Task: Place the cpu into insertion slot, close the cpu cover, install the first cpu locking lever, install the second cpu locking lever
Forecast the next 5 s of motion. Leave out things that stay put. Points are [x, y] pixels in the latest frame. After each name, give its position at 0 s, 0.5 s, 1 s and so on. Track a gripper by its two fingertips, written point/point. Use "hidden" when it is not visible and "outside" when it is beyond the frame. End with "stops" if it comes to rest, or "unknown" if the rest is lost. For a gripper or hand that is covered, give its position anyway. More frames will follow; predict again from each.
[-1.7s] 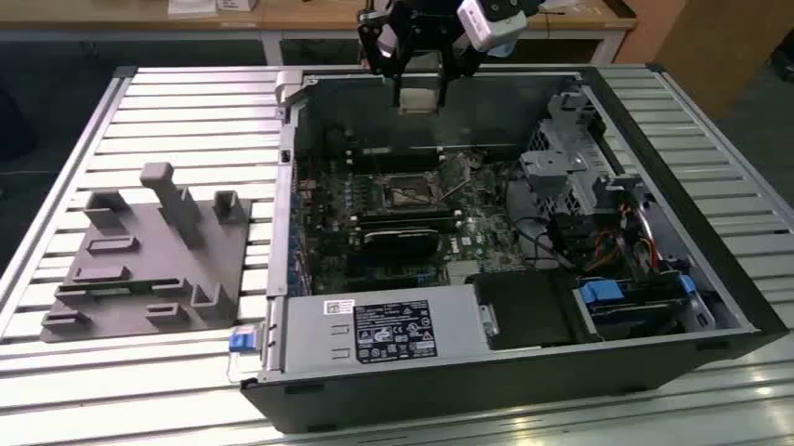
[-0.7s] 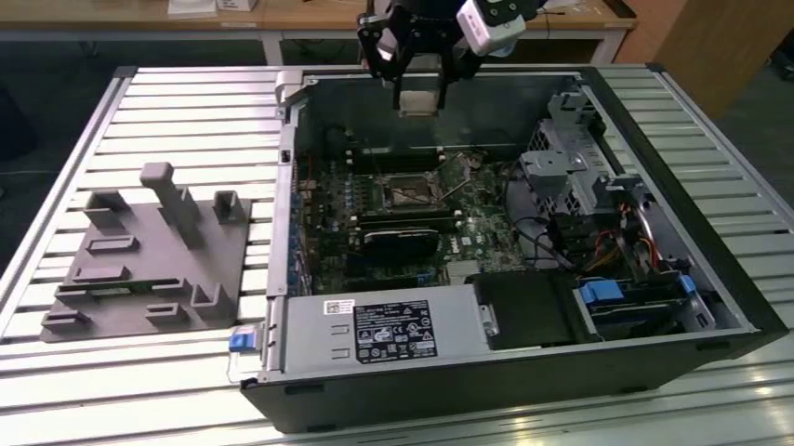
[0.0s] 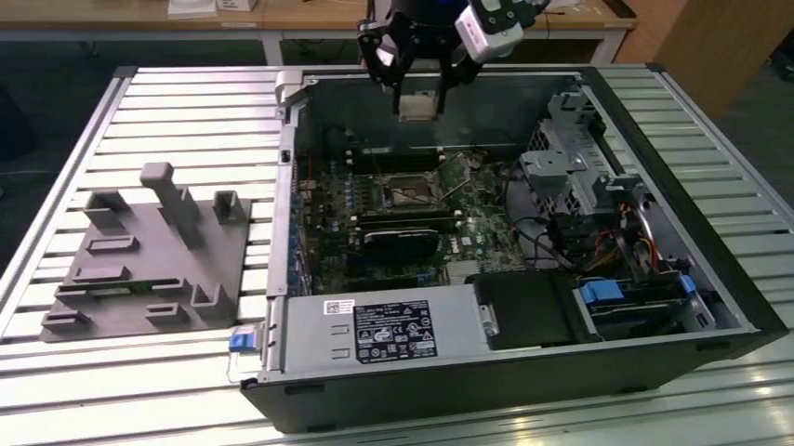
silver square CPU: [417, 108] [417, 111] [416, 115] [416, 118] [415, 123] [415, 128] [414, 134] [414, 139] [414, 144] [413, 150] [413, 155]
gripper: [435, 118]/[399, 118] [434, 121]/[398, 121] [434, 123]/[398, 124] [433, 127]/[398, 128] [433, 133]/[398, 134] [432, 138]/[398, 139] [431, 144]/[398, 144] [431, 148]/[397, 149] [430, 153]/[397, 153] [429, 157]/[397, 158] [428, 161]/[396, 162]

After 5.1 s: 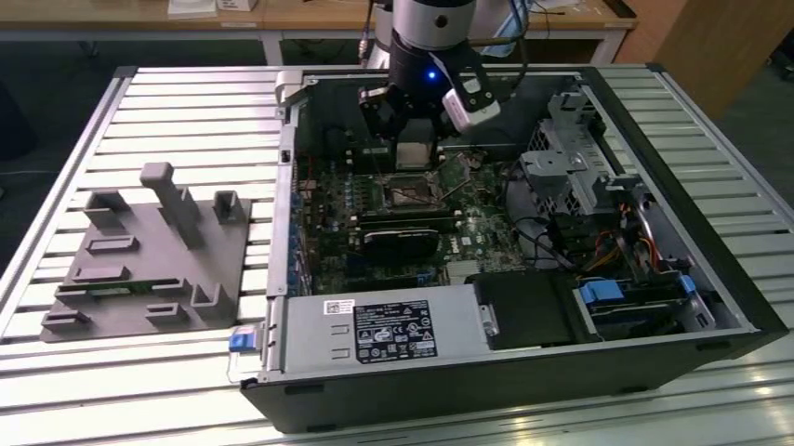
gripper: [428, 162]/[396, 163] [427, 165]/[396, 166] [427, 167]/[396, 168] [428, 169]/[397, 170] [429, 173]/[399, 174] [430, 175]/[400, 176] stops

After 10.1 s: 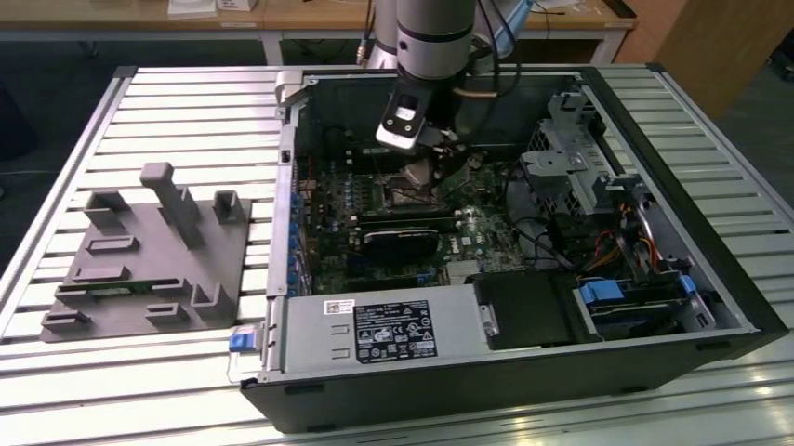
gripper: [434, 189]/[416, 170] [434, 190]/[418, 170] [433, 191]/[419, 170] [433, 192]/[421, 171] [432, 193]/[422, 171] [431, 194]/[423, 172] [431, 195]/[423, 173] [428, 197]/[421, 175] [426, 198]/[419, 176] [422, 199]/[415, 177] [418, 199]/[411, 177]

